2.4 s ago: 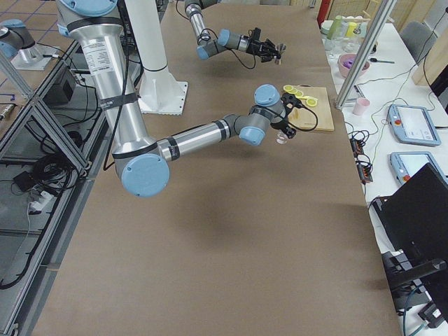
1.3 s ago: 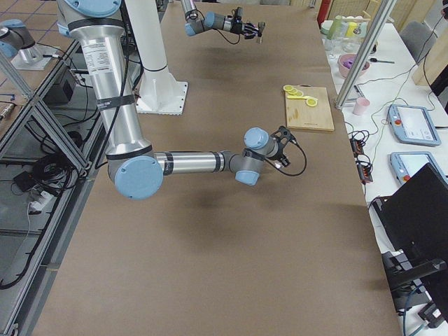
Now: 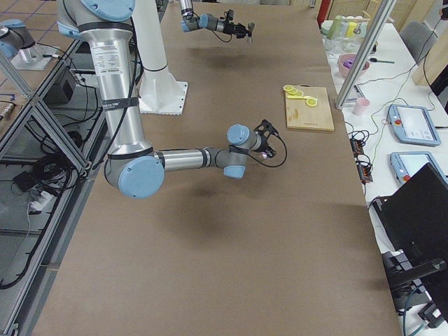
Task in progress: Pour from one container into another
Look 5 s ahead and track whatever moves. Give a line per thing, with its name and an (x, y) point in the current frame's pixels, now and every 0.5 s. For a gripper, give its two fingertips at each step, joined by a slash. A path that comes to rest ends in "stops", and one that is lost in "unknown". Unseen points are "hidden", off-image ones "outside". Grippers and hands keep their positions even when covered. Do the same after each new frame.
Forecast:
small clear glass cup: (265, 151) (259, 150) (254, 150) (252, 151) (251, 151) (251, 151) hidden hidden hidden hidden (251, 151)
metal jigger: (250, 33) (249, 34) (249, 36) (248, 37) (248, 39) stops
robot's left gripper: (250, 34)/(250, 36) (250, 36)/(250, 38) (249, 37)/(249, 39) (249, 39)/(249, 40) (248, 40)/(248, 42) (247, 40)/(247, 42) (247, 41)/(247, 43) stops
robot's right gripper: (268, 146)/(274, 153) (261, 146)/(268, 153) (253, 146)/(261, 152) (251, 148)/(259, 154) (251, 148)/(259, 154) (252, 144)/(260, 150) (249, 140)/(261, 149) (247, 139)/(262, 150) (250, 154)/(265, 165) (253, 182)/(269, 196) (258, 204)/(269, 224)

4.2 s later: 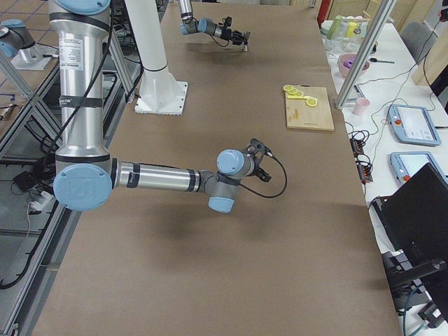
robot's left gripper: (246, 41)/(246, 44) (245, 39)/(245, 45) (245, 38)/(245, 45) (245, 37)/(245, 44) (245, 33)/(244, 39) (246, 27)/(245, 33) (248, 18)/(247, 26) (254, 22)/(251, 29) (261, 29)/(258, 37) (269, 32)/(265, 41) (277, 26)/(273, 35)
robot's right gripper: (251, 162)/(267, 175) (255, 191)/(269, 207) (261, 209)/(270, 231) (262, 221)/(265, 245) (261, 224)/(261, 246) (264, 218)/(266, 240) (265, 212)/(268, 235) (263, 213)/(265, 236) (260, 215)/(261, 238) (260, 214)/(260, 238) (256, 217)/(254, 242)

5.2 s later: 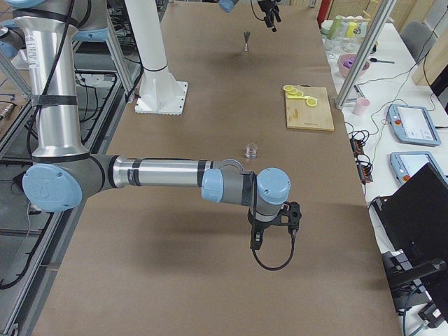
robot's left gripper: (278, 23)/(274, 32) (281, 11)/(277, 18) outside outside outside stops
robot's right gripper: (257, 217)/(254, 243) (260, 210)/(258, 235) (264, 202)/(265, 225) (267, 198)/(268, 221) (267, 197)/(269, 220) (268, 198)/(269, 222) (268, 204)/(269, 227) (269, 202)/(271, 225) (273, 192)/(275, 216) stops

